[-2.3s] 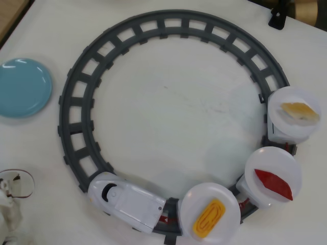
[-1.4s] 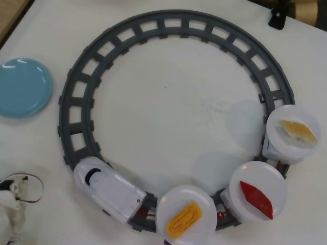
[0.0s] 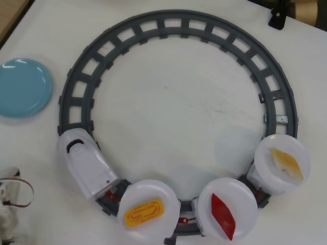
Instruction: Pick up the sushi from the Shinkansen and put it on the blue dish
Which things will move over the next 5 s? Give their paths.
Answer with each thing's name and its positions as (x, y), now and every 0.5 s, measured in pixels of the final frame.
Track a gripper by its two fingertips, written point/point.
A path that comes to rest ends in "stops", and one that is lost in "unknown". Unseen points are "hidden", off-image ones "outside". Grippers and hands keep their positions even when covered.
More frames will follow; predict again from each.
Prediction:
yellow egg sushi: (144, 213) (131, 207) (119, 201) (107, 193) (97, 184) (89, 173) (81, 162) (76, 156) (73, 155) (71, 150) (48, 132)
red tuna sushi: (223, 216) (210, 219) (195, 221) (181, 220) (166, 219) (151, 217) (137, 212) (127, 207) (120, 203) (112, 198) (101, 189)
white and orange sushi: (287, 165) (279, 175) (271, 184) (262, 193) (252, 201) (240, 208) (227, 213) (216, 216) (209, 217) (199, 219) (184, 219)
white Shinkansen toy locomotive: (88, 164) (83, 154) (79, 143) (76, 132) (74, 120) (72, 108) (73, 97) (74, 89) (75, 84) (77, 78) (82, 69)
train car with white plate: (149, 211) (137, 206) (125, 200) (114, 194) (104, 186) (95, 175) (87, 165) (81, 157) (78, 153) (75, 145) (72, 133)
train car with white plate: (227, 209) (215, 212) (202, 215) (189, 216) (175, 215) (161, 214) (148, 210) (137, 207) (131, 204) (123, 199) (112, 192)
train car with white plate: (282, 163) (275, 172) (268, 181) (259, 190) (249, 197) (238, 204) (226, 209) (216, 212) (209, 214) (200, 215) (186, 215)
white robot gripper: (14, 168)/(19, 171) (22, 150)/(24, 160) (48, 129)/(47, 158) (86, 140)/(78, 184) (93, 152)/(81, 191) (88, 153)/(75, 189) (80, 145)/(67, 179) (76, 141)/(65, 171) (74, 143)/(67, 165) (70, 140)/(65, 158) (46, 123)/(43, 141)

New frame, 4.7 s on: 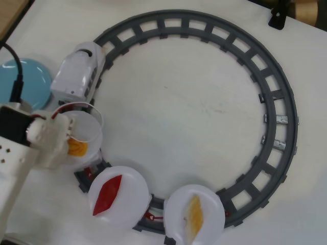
yellow egg sushi: (69, 146) (34, 122) (22, 103) (13, 94) (7, 94) stops
red tuna sushi: (107, 195) (96, 186) (87, 175) (80, 163) (73, 151) (68, 139) (64, 127) (62, 114) (62, 101) (64, 89) (66, 77)
white and orange sushi: (194, 219) (178, 219) (164, 217) (150, 213) (136, 208) (123, 202) (111, 195) (101, 186) (91, 176) (83, 165) (77, 154)
white Shinkansen toy locomotive: (79, 75) (84, 65) (90, 57) (97, 49) (105, 43) (113, 36) (122, 31) (132, 26) (143, 21) (153, 18) (164, 16)
train car with white plate: (74, 140) (71, 128) (69, 116) (69, 104) (70, 92) (73, 81) (76, 71) (82, 61) (88, 52) (95, 44) (103, 36)
train car with white plate: (119, 197) (108, 188) (99, 179) (90, 169) (83, 159) (77, 148) (73, 136) (70, 125) (68, 113) (69, 101) (70, 90)
train car with white plate: (194, 215) (180, 215) (166, 214) (153, 211) (140, 207) (127, 202) (116, 195) (106, 187) (97, 177) (88, 167) (81, 157)
white robot gripper: (68, 137)/(63, 155) (32, 113)/(29, 131) (19, 94)/(20, 112) (10, 86)/(14, 104) (4, 85)/(9, 103) (2, 85)/(8, 102) (4, 84)/(10, 102) (6, 82)/(13, 102) (0, 81)/(6, 94) (0, 84)/(4, 98) outside

